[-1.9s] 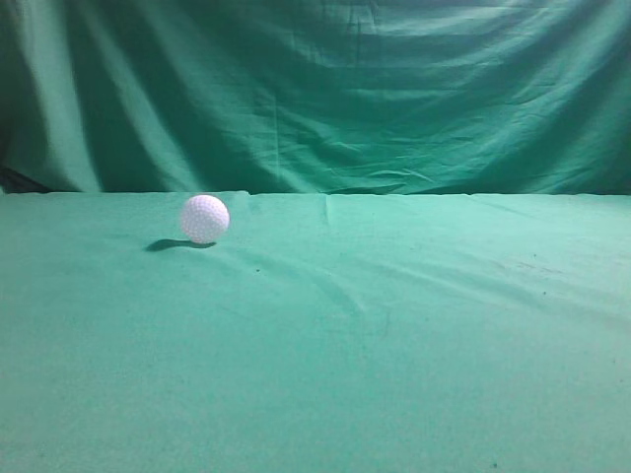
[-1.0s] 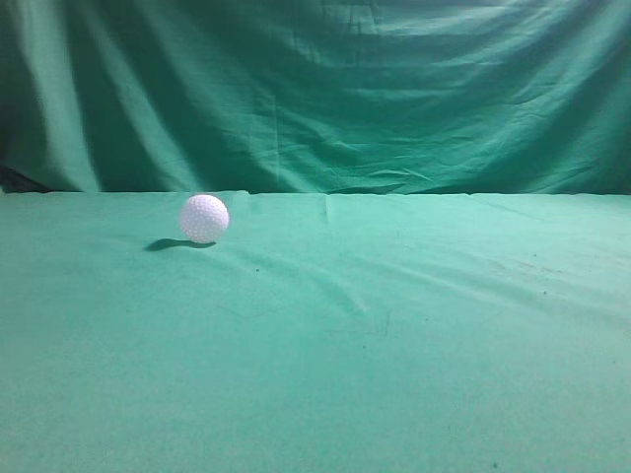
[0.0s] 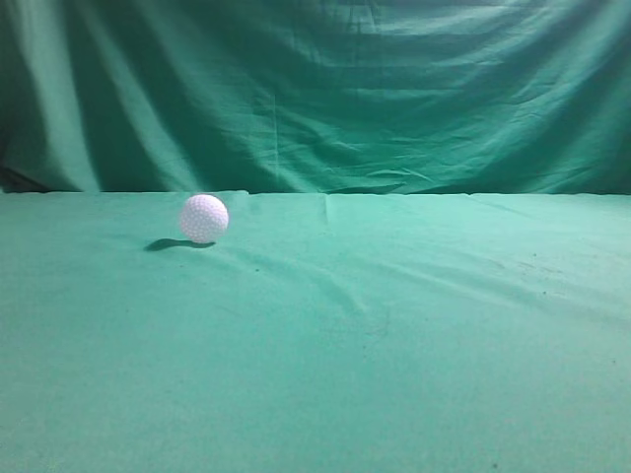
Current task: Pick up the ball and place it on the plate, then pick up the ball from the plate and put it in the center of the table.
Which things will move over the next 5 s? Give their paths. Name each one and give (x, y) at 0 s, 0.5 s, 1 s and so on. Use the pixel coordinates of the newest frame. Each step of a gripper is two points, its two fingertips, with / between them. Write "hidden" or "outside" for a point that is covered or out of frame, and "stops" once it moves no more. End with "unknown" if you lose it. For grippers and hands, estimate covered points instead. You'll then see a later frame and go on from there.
white dimpled ball: (204, 219) (204, 219) (204, 219) (204, 219) (204, 219) (204, 219) (203, 218) (194, 196) (134, 126) hidden hidden
left gripper: outside outside outside (136, 52)/(152, 42) (168, 132)/(188, 125) (153, 187)/(239, 185) (173, 215)/(231, 217) (176, 206)/(220, 211) (118, 136)/(161, 142) outside outside

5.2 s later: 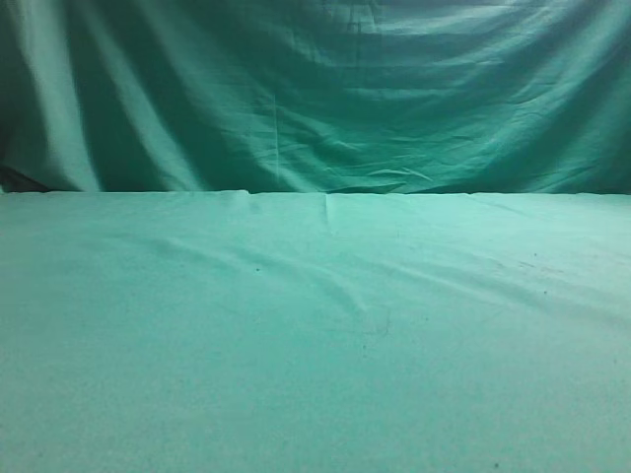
white dimpled ball: hidden hidden hidden hidden (117, 252) (305, 273) (492, 285) (606, 296) (625, 294) (615, 293) (614, 292)

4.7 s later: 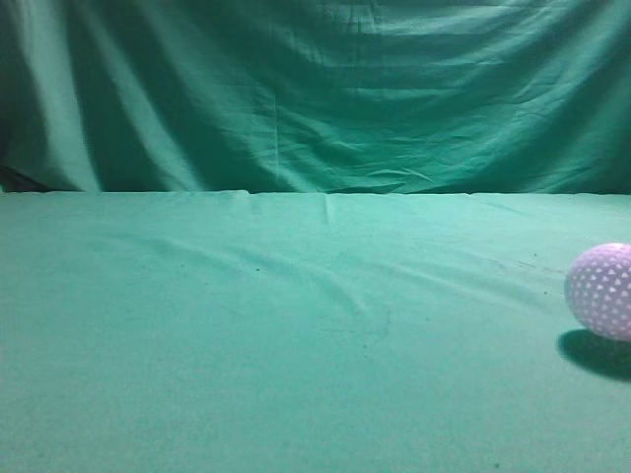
white dimpled ball: (615, 293) (613, 291) (550, 230) (438, 122) (354, 92) (299, 147) (243, 201) (226, 219) stops
right gripper: outside (559, 301)/(615, 274) (501, 241)/(558, 219) (396, 134)/(456, 122) (314, 82)/(374, 77) (255, 90)/(312, 88) (196, 98)/(250, 100) outside outside outside outside

